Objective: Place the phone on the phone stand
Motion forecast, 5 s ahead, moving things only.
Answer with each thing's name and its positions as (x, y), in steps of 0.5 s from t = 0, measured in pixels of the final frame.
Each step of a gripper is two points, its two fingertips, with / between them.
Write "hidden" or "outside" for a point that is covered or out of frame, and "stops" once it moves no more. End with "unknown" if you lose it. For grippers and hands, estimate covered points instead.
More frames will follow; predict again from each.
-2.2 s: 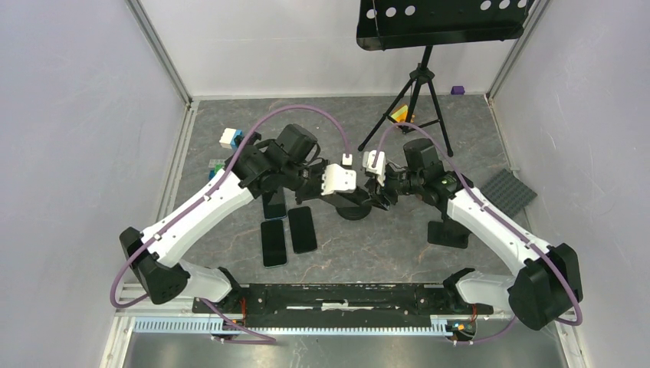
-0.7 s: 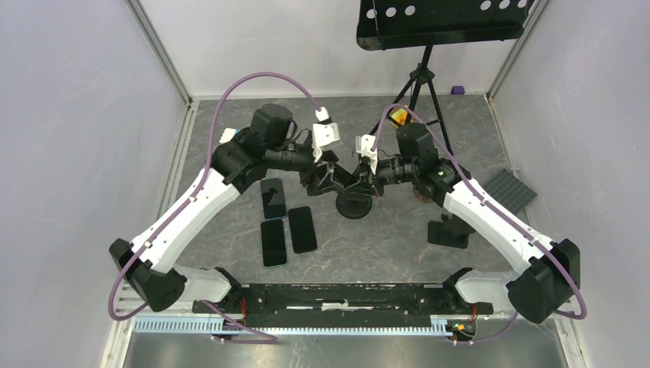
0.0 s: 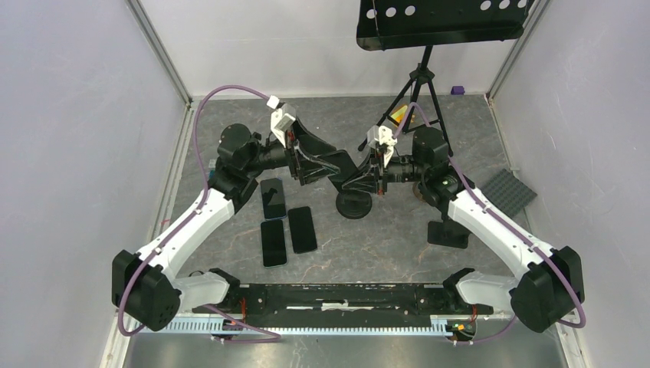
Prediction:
black phone: (342, 169) (342, 168) (345, 176) (348, 197) (349, 203) stops
left gripper: (333, 174)/(340, 152) (339, 168)/(343, 157) (345, 176)/(349, 168) (351, 194)/(356, 186) stops
right gripper: (342, 186)/(348, 178) (341, 186)/(348, 178) (343, 194)/(352, 169) (365, 201)/(375, 170) (373, 203)/(382, 172) (373, 203)/(381, 173) (372, 203)/(380, 173) stops

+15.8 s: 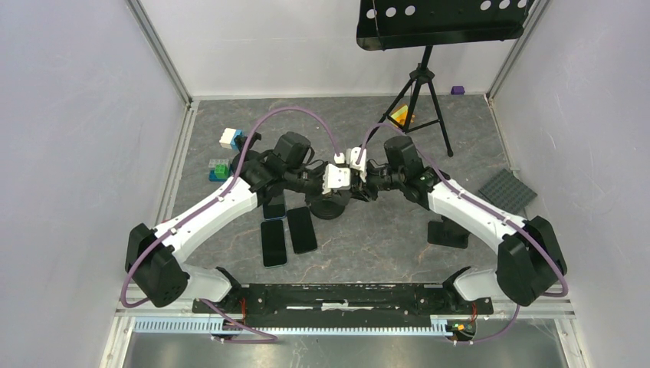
black phone: (333, 195) (332, 189) (327, 184) (320, 186) (309, 191) (300, 192) (308, 191) (335, 188) (358, 193) (358, 187) (354, 185)
black round-base phone stand: (328, 199) (332, 197) (327, 186) (318, 177) (314, 176) (314, 173) (313, 172) (315, 175) (322, 188) stops
left gripper: (339, 196)/(341, 185) (339, 193)/(341, 181) (335, 188)/(339, 177) (325, 191)/(330, 180) (312, 197)/(317, 186) (303, 198)/(308, 188) (310, 196)/(315, 187) (333, 191)/(339, 183) (356, 196)/(363, 189) (356, 192)/(363, 184) (356, 191)/(362, 182)
right gripper: (353, 196)/(349, 185) (356, 195)/(352, 184) (353, 199)/(349, 190) (350, 193)/(346, 186) (343, 177)/(338, 170) (333, 167)/(328, 159) (335, 164)/(330, 156) (344, 169)/(340, 161) (366, 181)/(363, 168) (367, 183)/(364, 170) (368, 186)/(365, 174)

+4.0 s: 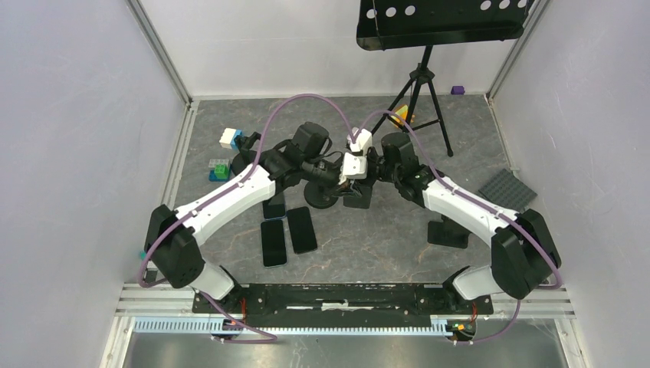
black phone: (357, 193) (358, 187) (354, 185) (346, 184) (342, 183) (340, 181) (337, 178) (335, 176) hidden hidden hidden
left gripper: (356, 196)/(363, 189) (356, 192)/(363, 184) (356, 191)/(362, 182) (350, 189)/(355, 179) (346, 187)/(352, 177) (344, 185)/(350, 175) (341, 182)/(347, 172) (338, 179)/(344, 169) (335, 178)/(342, 167) (331, 175)/(338, 165) (325, 170)/(332, 161)
right gripper: (366, 181)/(363, 168) (367, 183)/(364, 170) (368, 186)/(365, 174) (363, 192)/(358, 181) (362, 194)/(356, 184) (361, 193)/(354, 182) (358, 190)/(351, 178) (356, 187)/(347, 174) (353, 183)/(345, 170) (355, 186)/(345, 173) (358, 193)/(347, 181)

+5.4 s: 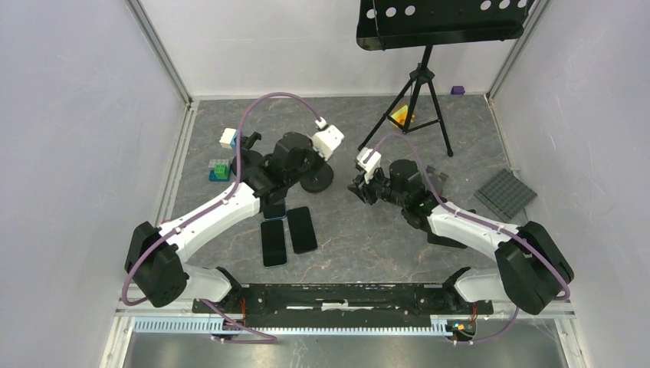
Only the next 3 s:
black phone: hidden hidden (324, 162) (326, 149) (323, 137) (296, 137) (269, 136)
black round-base phone stand: (317, 172) (317, 175) (319, 174) (324, 161) (329, 149) stops
left gripper: (320, 167)/(328, 158) (323, 170)/(332, 160) (326, 169)/(335, 159) (327, 155)/(336, 146) (322, 144)/(332, 135) (295, 145)/(307, 131) (267, 147)/(282, 128)
right gripper: (360, 198)/(348, 187) (366, 200)/(356, 189) (372, 201)/(362, 190) (376, 199)/(366, 187) (380, 198)/(369, 185) (379, 200)/(368, 188) (379, 202)/(366, 191)

